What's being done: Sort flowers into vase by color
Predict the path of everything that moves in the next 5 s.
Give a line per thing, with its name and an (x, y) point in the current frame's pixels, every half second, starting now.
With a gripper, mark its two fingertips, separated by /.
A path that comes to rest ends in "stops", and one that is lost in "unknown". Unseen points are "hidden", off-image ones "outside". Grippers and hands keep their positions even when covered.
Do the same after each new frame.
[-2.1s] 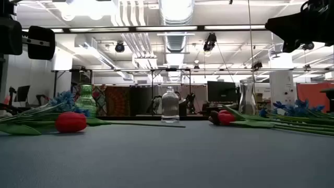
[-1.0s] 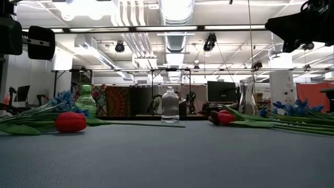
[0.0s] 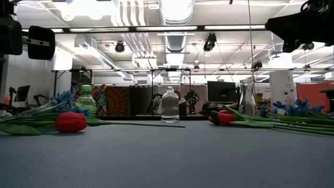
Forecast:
robot's left gripper: outside outside outside outside outside outside outside (96, 71)/(96, 71) (85, 68)/(85, 68) (88, 50)/(88, 50) outside
robot's right gripper: (265, 30)/(263, 32) (265, 30)/(263, 32) (265, 30)/(263, 32) (266, 28)/(264, 32) (265, 18)/(263, 23) (247, 28)/(246, 32) (258, 71)/(258, 74) (259, 95)/(260, 97) (243, 99)/(244, 101) (205, 83)/(206, 85) (188, 90)/(189, 90)

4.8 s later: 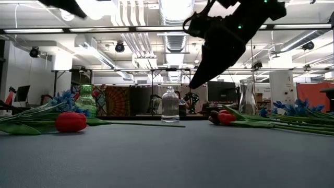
red tulip: (264, 124) (264, 124) (264, 124) (264, 124) (258, 125) (249, 116) (229, 78) (194, 32) (178, 20) (175, 26) (173, 31)
robot's left gripper: (85, 15)/(85, 15) outside outside outside outside outside outside outside outside (127, 4)/(127, 4) (124, 14)/(124, 14)
robot's right gripper: (191, 87)/(192, 88) (201, 100)/(205, 99) (243, 111)/(249, 110) (259, 122)/(264, 120) (258, 129)/(260, 128) (257, 124)/(257, 124) (242, 81)/(242, 81) (176, 18)/(176, 19) (182, 6)/(182, 6) (181, 18)/(181, 18) (173, 26)/(173, 26)

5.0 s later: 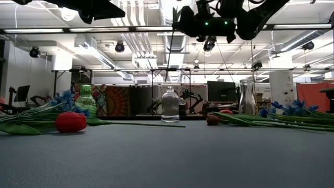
red tulip: (173, 31) (173, 36) (173, 39) (172, 54) (174, 62) (176, 62) stops
robot's left gripper: (124, 14)/(124, 14) (123, 12)/(123, 12) (123, 12)/(123, 12) (123, 12)/(123, 12) (124, 14)/(124, 14) (117, 31)/(117, 31) (114, 35)/(114, 35) (54, 78)/(55, 77) (27, 104)/(41, 106) (24, 117)/(38, 121) (30, 119)/(32, 119)
robot's right gripper: (173, 26)/(173, 26) (172, 32)/(172, 32) (171, 34)/(172, 35) (170, 39)/(174, 41) (175, 40)/(181, 43) (183, 39)/(189, 44) (187, 50)/(194, 53) (192, 55)/(198, 58) stops

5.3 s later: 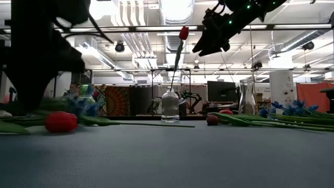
blue flower bunch: (56, 106) (86, 41) (117, 5) (142, 4) (167, 8) (192, 13) (193, 14) (194, 14) (215, 15) (237, 15) (241, 22)
robot's left gripper: (31, 108)/(31, 108) (70, 44)/(70, 44) outside outside (182, 1)/(182, 1) (195, 5)/(195, 4) (194, 8)/(194, 7) (185, 12)/(189, 5) (150, 21)/(153, 11) (144, 17)/(146, 8) (142, 21)/(145, 13)
robot's right gripper: (194, 51)/(199, 55) (204, 39)/(207, 44) (214, 37)/(214, 45) (204, 1)/(200, 16) outside/(189, 8) outside/(184, 6) outside outside (209, 22)/(209, 22) (232, 14)/(232, 15) (236, 28)/(236, 28)

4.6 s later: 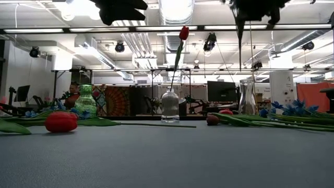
blue flower bunch: (241, 16) (242, 24) (241, 28) (240, 31) (240, 40) (242, 57) (245, 64) stops
robot's left gripper: (144, 17)/(146, 8) (142, 22)/(145, 14) (142, 21)/(145, 14) (142, 22)/(145, 14) (142, 22)/(145, 14) (142, 22)/(145, 14) (144, 25)/(146, 18) (139, 32)/(141, 25) (134, 34)/(137, 27) (133, 33)/(135, 26) (126, 35)/(126, 28)
robot's right gripper: (235, 21)/(235, 22) (236, 29)/(236, 29) (236, 34)/(237, 34) (233, 35)/(237, 36) (232, 37)/(240, 39) (235, 41)/(247, 42) (240, 35)/(253, 37) (247, 35)/(260, 37) (253, 25)/(265, 31) (252, 54)/(259, 60) (237, 100)/(244, 101)

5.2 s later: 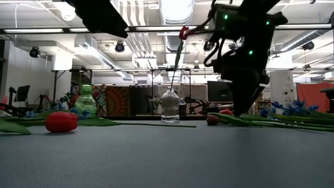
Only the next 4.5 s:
dark brown tulip: (249, 122) (249, 122) (248, 122) (245, 118) (241, 88) (224, 66) (209, 28) (193, 16) (185, 15) (183, 18)
robot's left gripper: (126, 35)/(126, 28) (126, 36)/(126, 28) (126, 36)/(126, 29) (127, 36)/(127, 30) (138, 38)/(138, 35) (147, 28)/(147, 23) (180, 21)/(185, 12) (191, 13)/(197, 1) (193, 7)/(194, 5) (192, 9)/(192, 9)
robot's right gripper: (238, 116)/(244, 113) (239, 126)/(244, 121) (238, 125)/(240, 123) (237, 120)/(237, 120) (226, 84)/(226, 84) (212, 56)/(212, 56) (199, 5)/(198, 5) outside outside outside

